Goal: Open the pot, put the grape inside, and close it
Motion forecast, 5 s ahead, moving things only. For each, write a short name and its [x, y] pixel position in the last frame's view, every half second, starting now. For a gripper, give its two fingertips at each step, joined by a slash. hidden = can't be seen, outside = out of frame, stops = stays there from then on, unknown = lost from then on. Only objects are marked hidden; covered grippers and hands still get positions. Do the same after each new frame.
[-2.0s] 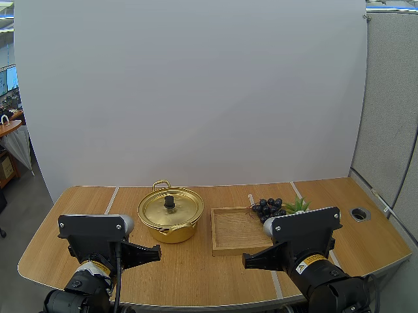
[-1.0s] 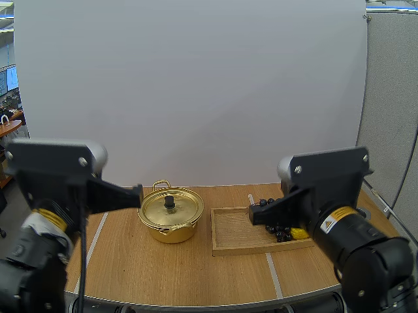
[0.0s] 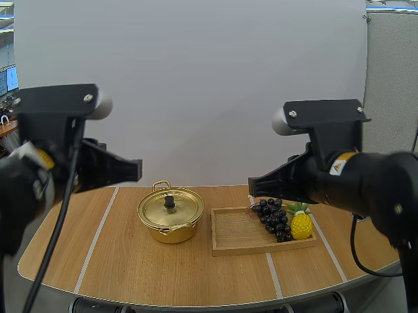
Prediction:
gold pot lid with black knob: [170, 207] [170, 207] [170, 207] [170, 207] [170, 207] [170, 207] [170, 207] [170, 207] [170, 187] [170, 175] hidden
robot's left gripper: [101, 150]/[101, 150] [128, 155]/[128, 155] [137, 170]/[143, 171] [126, 165]/[156, 177] [138, 165]/[163, 182] [153, 184]/[171, 198] [164, 192]/[181, 206] [164, 196]/[181, 209] [169, 194]/[175, 199] [163, 123]/[171, 128] [143, 16]/[154, 22]
robot's right gripper: [283, 174]/[283, 174] [275, 191]/[275, 191] [260, 198]/[291, 195] stops

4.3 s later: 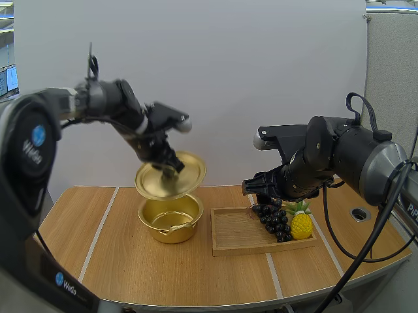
bunch of dark grapes: [273, 218] [273, 218] [273, 218] [273, 218] [273, 218] [273, 218] [273, 218] [273, 219] [272, 219] [272, 218] [274, 204]
robot's left gripper: [167, 164]/[175, 169] [152, 66]/[162, 73] outside outside stops
robot's right gripper: [259, 198]/[292, 195] [259, 198]/[292, 195] [258, 192]/[292, 189] [254, 185]/[286, 183] [271, 188]/[301, 186] [264, 200]/[292, 198] [263, 208]/[290, 205] [261, 212]/[287, 210] [258, 223]/[283, 220] [262, 221]/[278, 220] [264, 199]/[279, 197]

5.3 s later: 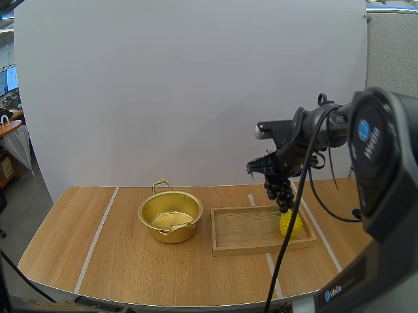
bunch of dark grapes: [277, 186] [246, 166] [191, 170] [175, 188] [173, 203] [170, 213] stops
robot's right gripper: [266, 178]/[282, 176] [230, 154]/[247, 151] [176, 154]/[193, 150] [156, 184]/[171, 181] [158, 203]/[172, 199] [162, 219]/[175, 215] [163, 224]/[177, 219] [156, 213]/[179, 205] [150, 183]/[176, 176] [155, 169]/[184, 162] [175, 197]/[206, 185]

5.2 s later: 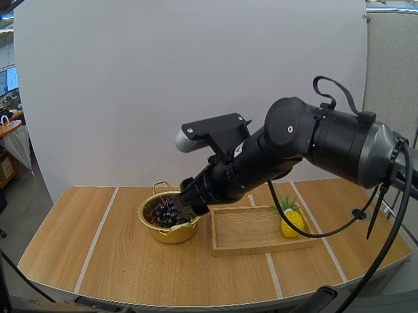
robot's right gripper: [182, 207]/[213, 193] [200, 198]/[200, 198] [195, 202]/[195, 202] [192, 210]/[192, 210] [184, 215]/[184, 215] [182, 221]/[183, 221] [178, 217]/[178, 217] [175, 217]/[175, 217] [171, 191]/[171, 191] [178, 160]/[178, 160] [212, 177]/[212, 177]

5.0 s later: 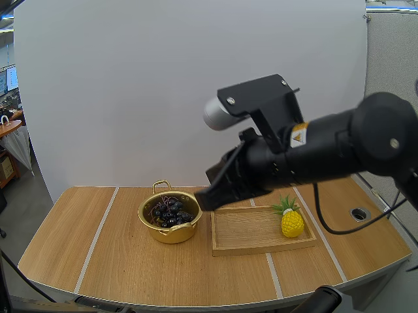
gold pot lid with black knob: hidden hidden [142, 19] [164, 100] [168, 167] [172, 186] [173, 196] [171, 204] [169, 207] stops
robot's left gripper: outside outside [131, 4]/[143, 10] [156, 86]/[165, 93] [165, 157]/[172, 163] [170, 177]/[177, 182] [172, 191]/[178, 196] [167, 195]/[173, 201] [167, 200]/[173, 205] [169, 201]/[175, 207] [161, 168]/[177, 184]
robot's right gripper: [212, 177]/[212, 177] [246, 184]/[246, 184] [260, 201]/[260, 201] [266, 202]/[266, 202] [268, 203]/[268, 203] [265, 214]/[265, 214] stops

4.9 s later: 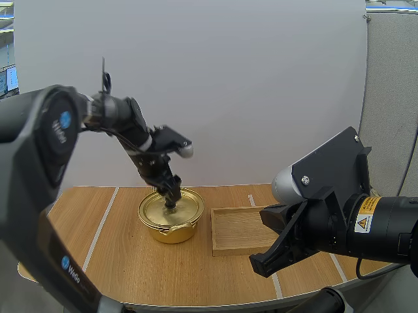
robot's left gripper: [163, 181]/[178, 197] [146, 121]/[168, 146] [107, 82]/[148, 116] [92, 87]/[140, 119] [116, 160]/[124, 165] [137, 190]/[137, 190] [119, 178]/[119, 178] [123, 201]/[123, 201] [132, 217]/[133, 217] [124, 230]/[124, 230] [124, 231]/[124, 231]
robot's right gripper: [265, 216]/[265, 216] [265, 216]/[265, 216] [265, 216]/[265, 216] [269, 214]/[269, 214] [275, 208]/[275, 208] [274, 182]/[274, 182] [270, 194]/[270, 194] [279, 214]/[279, 214] [280, 220]/[280, 220] [277, 235]/[277, 235] [277, 239]/[277, 239]

